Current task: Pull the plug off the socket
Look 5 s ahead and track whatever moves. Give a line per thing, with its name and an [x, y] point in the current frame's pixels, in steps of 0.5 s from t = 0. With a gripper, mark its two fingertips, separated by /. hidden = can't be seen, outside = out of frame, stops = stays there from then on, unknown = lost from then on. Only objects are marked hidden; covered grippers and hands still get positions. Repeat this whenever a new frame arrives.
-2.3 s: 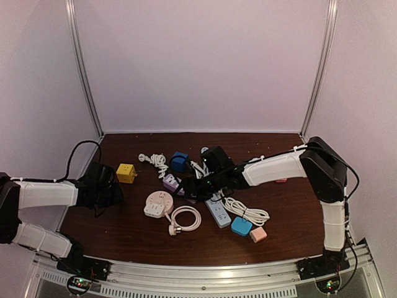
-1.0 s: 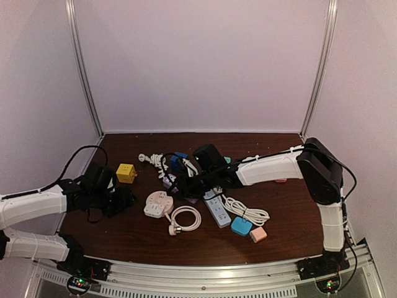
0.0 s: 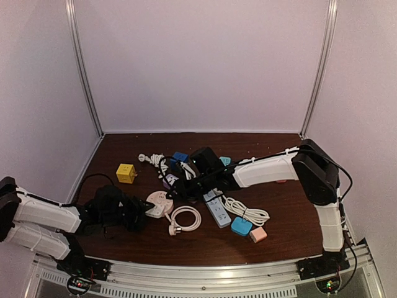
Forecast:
white square plug adapter: [154, 210] [154, 210] [155, 210] [156, 208] [158, 207] [159, 205] [162, 201] [140, 192] [118, 183] [105, 184] [101, 193]
round pink power socket: [159, 203] [159, 203] [160, 204] [161, 204] [163, 204] [165, 204] stops
robot's left gripper: [150, 216]/[154, 205] [149, 212]/[151, 205] [150, 209]/[151, 203] [153, 205]/[154, 202] [154, 205]/[154, 202] [155, 204]/[155, 201] [158, 200]/[158, 197] [150, 182]/[150, 180] [118, 156]/[120, 154] [96, 176]/[100, 175] [100, 187]/[104, 187]
robot's right gripper: [167, 197]/[174, 198] [165, 200]/[170, 200] [160, 202]/[164, 202] [159, 201]/[162, 202] [159, 200]/[161, 201] [160, 199]/[161, 200] [161, 198]/[162, 198] [160, 198]/[162, 198] [164, 195]/[167, 195] [163, 165]/[179, 163] [180, 160]/[202, 157]

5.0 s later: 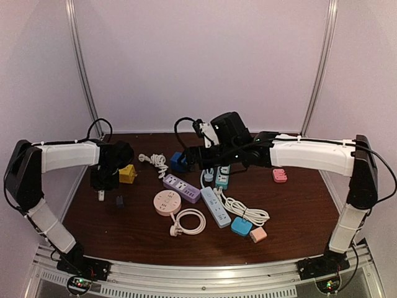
robot's left gripper: [100, 186]/[103, 187] [104, 188]/[107, 188] [106, 187]/[111, 188] [109, 187]/[116, 188] [112, 185]/[119, 186] [112, 167]/[132, 166] [107, 151]/[129, 148] [96, 150]/[119, 151] [96, 149]/[118, 152] [82, 162]/[104, 163] [85, 164]/[106, 165]
robot's right gripper: [179, 161]/[201, 158] [190, 159]/[212, 156] [192, 159]/[213, 156] [193, 160]/[215, 158] [197, 160]/[220, 158] [221, 159]/[243, 158] [270, 151]/[292, 156] [303, 161]/[325, 166] [306, 165]/[328, 169] [299, 160]/[319, 160] [299, 159]/[319, 160]

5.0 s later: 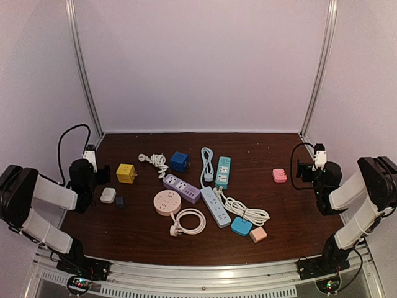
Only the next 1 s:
robot's left gripper: [85, 164]/[106, 165] [93, 163]/[114, 167] [94, 162]/[114, 166]

